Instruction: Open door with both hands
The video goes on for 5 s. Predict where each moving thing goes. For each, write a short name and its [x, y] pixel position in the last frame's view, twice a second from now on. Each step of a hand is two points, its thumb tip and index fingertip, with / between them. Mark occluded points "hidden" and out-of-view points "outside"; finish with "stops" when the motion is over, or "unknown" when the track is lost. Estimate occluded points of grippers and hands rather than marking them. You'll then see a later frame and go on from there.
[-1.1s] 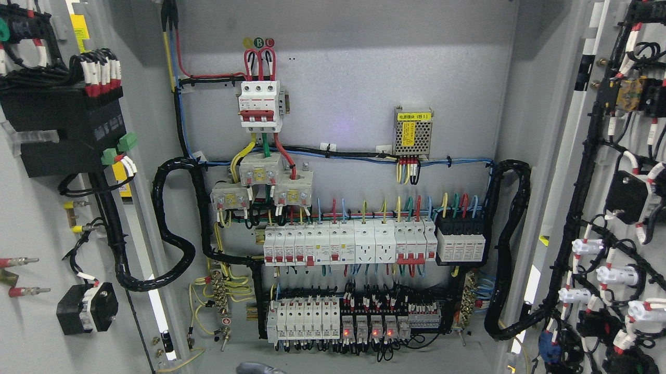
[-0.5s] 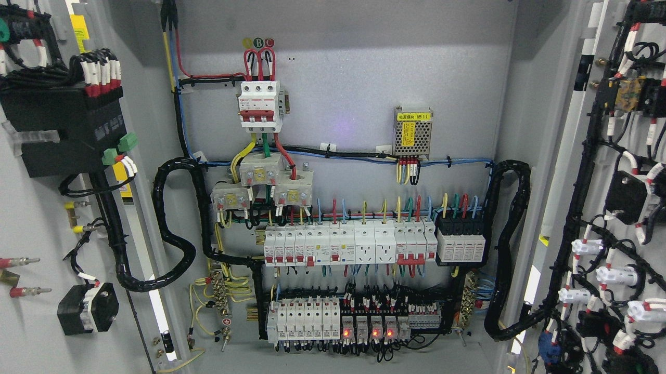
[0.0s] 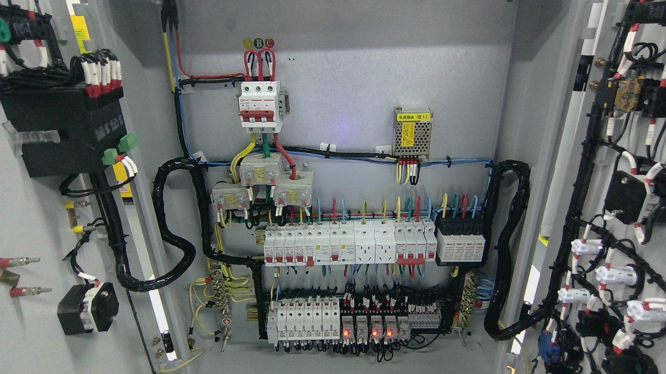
grey cabinet door with black meter: [69, 197] [69, 197] [69, 197] [69, 197] [69, 197] [67, 197] [60, 199] [56, 201] [51, 203] [47, 204] [44, 205]
right robot hand: outside outside outside outside [545, 372]/[561, 363] [571, 368]/[581, 355] outside outside outside outside outside

